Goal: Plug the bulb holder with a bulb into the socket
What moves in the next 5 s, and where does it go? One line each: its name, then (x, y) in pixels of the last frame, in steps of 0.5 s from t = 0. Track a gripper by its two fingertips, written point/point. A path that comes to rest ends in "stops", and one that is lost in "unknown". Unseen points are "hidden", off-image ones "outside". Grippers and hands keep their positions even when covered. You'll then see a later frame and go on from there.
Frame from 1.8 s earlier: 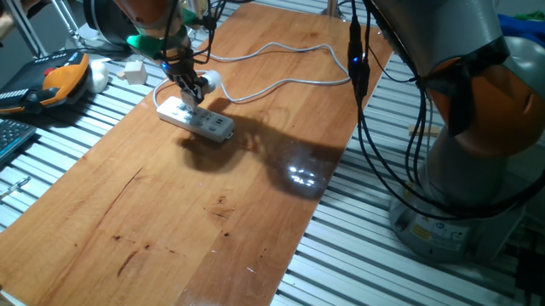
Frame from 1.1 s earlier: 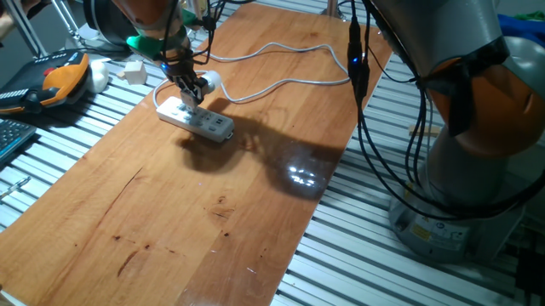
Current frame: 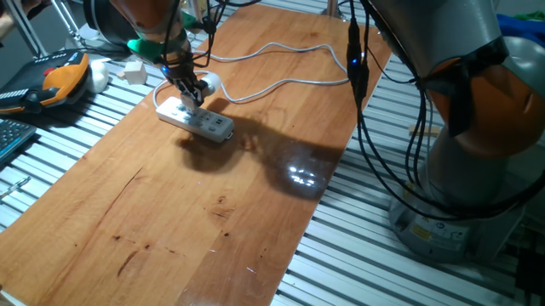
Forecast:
gripper: (187, 95)/(198, 102) (187, 96)/(198, 103) (187, 97)/(198, 104) (187, 97)/(198, 103) (187, 98)/(199, 104) (187, 98)/(199, 104) (186, 98)/(198, 104) (187, 99)/(199, 105) (184, 96)/(198, 103) (181, 90)/(196, 97) (181, 83)/(196, 90)

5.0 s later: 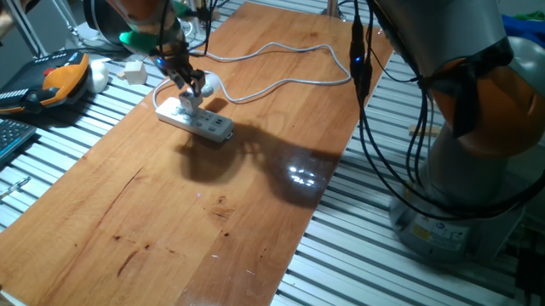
gripper: (181, 83)/(196, 90) (186, 80)/(195, 83) (194, 81)/(194, 81) (197, 75)/(197, 75) (196, 77)/(196, 77) (196, 76)/(196, 76) (197, 77)/(197, 77) (197, 84)/(197, 84) stops

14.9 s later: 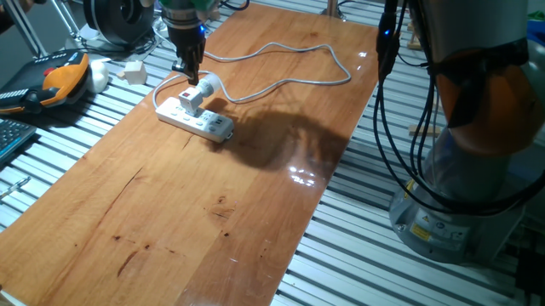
gripper: (193, 82)/(193, 82) (193, 81)/(193, 81) (193, 81)/(193, 81) (193, 80)/(193, 80) (193, 79)/(193, 79) (193, 80)/(193, 80) (192, 78)/(192, 78) (200, 77)/(200, 77) (204, 81)/(204, 81) stops

